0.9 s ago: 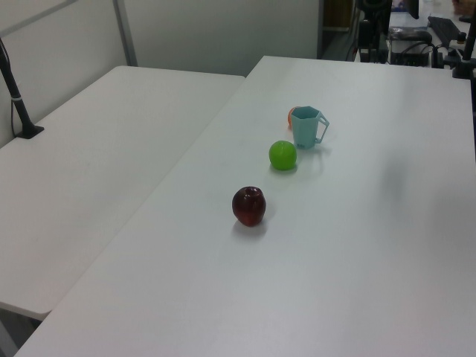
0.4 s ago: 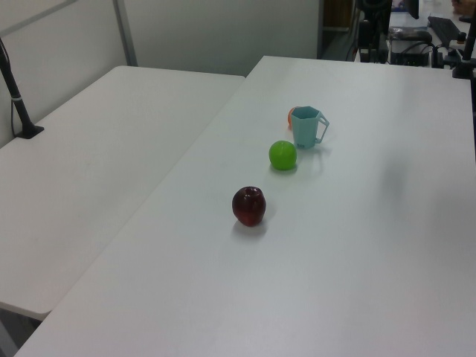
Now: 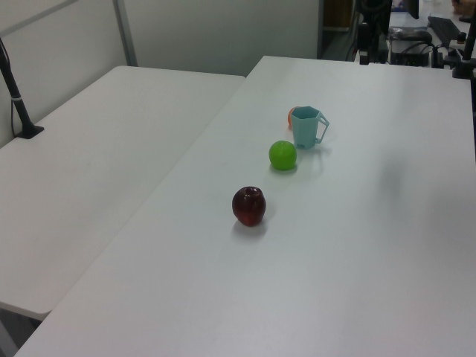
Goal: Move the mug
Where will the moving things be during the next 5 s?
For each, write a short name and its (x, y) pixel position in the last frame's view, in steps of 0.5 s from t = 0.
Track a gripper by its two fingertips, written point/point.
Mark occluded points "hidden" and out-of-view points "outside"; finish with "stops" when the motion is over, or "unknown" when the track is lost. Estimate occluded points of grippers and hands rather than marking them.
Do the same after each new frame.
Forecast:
light blue mug: (308, 127) (308, 127) (308, 127) (308, 127) (308, 127) (308, 127) (307, 126) (303, 112) (304, 89) (333, 64) (347, 78)
gripper: (373, 51)/(364, 64) (354, 66)/(345, 80) (338, 100)/(330, 116) (335, 112)/(329, 129) (330, 120)/(325, 134) (329, 126)/(326, 135) (329, 129)/(327, 134) (328, 127)/(326, 131) (323, 96)/(320, 99) (353, 74)/(349, 77) (369, 85)/(365, 88)

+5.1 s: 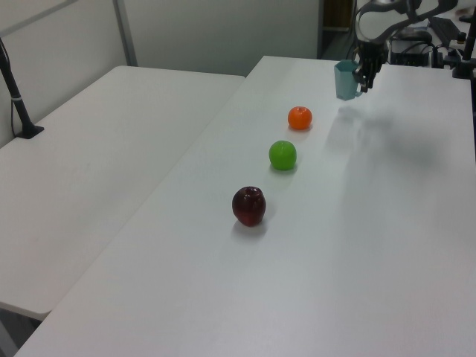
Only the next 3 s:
light blue mug: (348, 80) (342, 95) (339, 96) stops
gripper: (369, 88)/(365, 91) (362, 102)/(358, 106) (357, 107)/(352, 110) (364, 102)/(346, 114) (365, 78)/(348, 88) (355, 66)/(343, 78) (364, 46)/(353, 58)

